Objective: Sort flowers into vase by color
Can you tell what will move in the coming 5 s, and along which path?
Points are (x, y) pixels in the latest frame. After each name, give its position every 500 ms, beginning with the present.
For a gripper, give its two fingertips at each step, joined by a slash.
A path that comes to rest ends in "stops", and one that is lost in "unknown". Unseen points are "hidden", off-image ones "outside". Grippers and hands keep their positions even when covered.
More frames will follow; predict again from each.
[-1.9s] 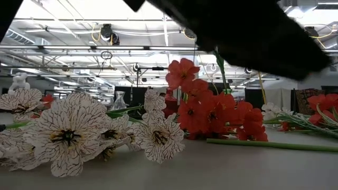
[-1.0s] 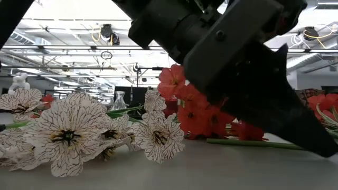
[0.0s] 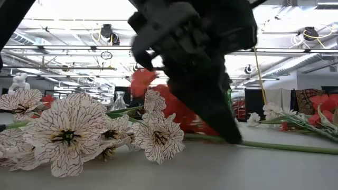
white tulip with long green stem: (269, 145) (263, 127) (261, 117) (263, 107) (266, 95) (268, 83) (271, 64) (273, 42) (275, 19) (275, 23) (280, 65)
robot's left gripper: (235, 141)/(234, 141) (237, 114)/(237, 114) (228, 111)/(228, 111) (234, 111)/(234, 111) (235, 110)/(235, 110) (257, 81)/(256, 74) outside (294, 11)/outside (278, 34)/(285, 28) (275, 40)/(276, 40) (188, 63)/(188, 63)
robot's right gripper: outside outside outside outside outside outside outside outside outside outside outside/(326, 2)

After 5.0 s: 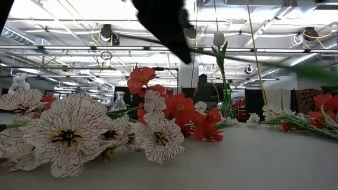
white tulip with long green stem: (280, 65) hidden hidden hidden hidden hidden hidden hidden hidden (234, 34) (229, 38)
robot's left gripper: (188, 63)/(188, 63) outside outside outside outside outside outside outside outside outside outside
robot's right gripper: outside/(326, 2) outside outside outside outside outside outside outside (236, 2)/(236, 2) (230, 28)/(230, 28) (224, 35)/(225, 35)

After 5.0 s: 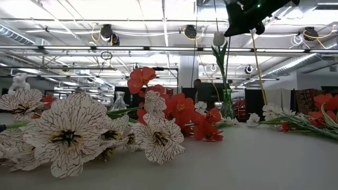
white tulip with long green stem: (229, 38) (231, 36) (233, 39) (231, 47) (231, 58) (231, 62) (230, 63) (228, 63) stops
robot's left gripper: outside outside outside outside outside outside outside (114, 23)/(108, 10) (138, 61)/(127, 56) (117, 86)/(104, 86) (87, 102)/(80, 102)
robot's right gripper: (224, 35)/(225, 35) (227, 30)/(227, 30) (229, 35)/(229, 35) (226, 46)/(226, 46) (232, 61)/(237, 62) (246, 46)/(257, 52) outside/(258, 12) outside outside (210, 16)/(202, 27) (198, 55)/(193, 61)

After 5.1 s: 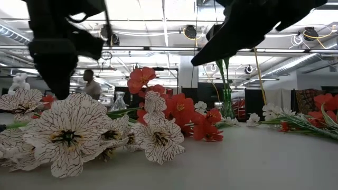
small red flower bunch: (44, 108) (44, 108) (44, 108) (44, 108) (51, 110) (86, 113) (145, 53) (164, 9) hidden hidden hidden
robot's left gripper: (67, 105)/(66, 106) (59, 104)/(75, 103) (62, 109)/(80, 107) (59, 117)/(77, 116) (60, 120)/(76, 120) (79, 115)/(80, 115) (129, 53)/(130, 53) outside outside outside outside
robot's right gripper: (196, 60)/(191, 64) (184, 61)/(182, 64) (175, 45)/(173, 50) (176, 47)/(174, 51) (178, 45)/(175, 50) (178, 44)/(176, 50) (168, 34)/(170, 44) outside outside outside outside

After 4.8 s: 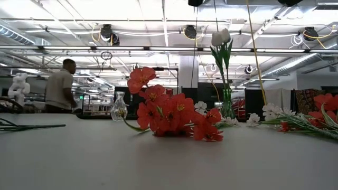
small red flower bunch: hidden hidden (185, 8) (191, 13) (192, 20) (169, 20) (159, 27) (157, 32) (156, 35) (157, 36) (159, 43)
robot's left gripper: outside outside outside outside outside outside (161, 34)/(161, 33) (162, 49)/(162, 48) (160, 49)/(160, 48) (160, 52)/(161, 52) (165, 61)/(166, 60)
robot's right gripper: outside outside outside outside (191, 6)/(193, 11) (205, 6)/(207, 19) stops

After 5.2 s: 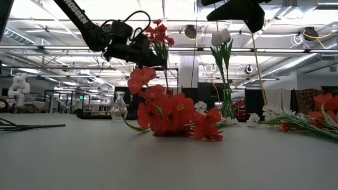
red flower bunch: (174, 111) (174, 111) (174, 111) (174, 111) (174, 111) (174, 111) (180, 112) (206, 116) (203, 74) (149, 15) (160, 7)
small red flower bunch: (161, 46) (164, 64) stops
robot's left gripper: (165, 63)/(165, 62) (158, 80)/(161, 76) (142, 80)/(144, 75) (132, 64)/(122, 55) (152, 74)/(141, 70) (160, 99)/(147, 107) (157, 122)/(147, 128) (158, 128)/(156, 129) (142, 84)/(142, 84) outside outside
robot's right gripper: (202, 6)/(206, 19) (203, 6)/(207, 19) (200, 18)/(205, 31) (206, 13)/(210, 27) (211, 14)/(214, 28) (229, 40)/(229, 49) (223, 43)/(223, 51) (218, 48)/(218, 53) (209, 44)/(211, 49) outside/(183, 4) outside

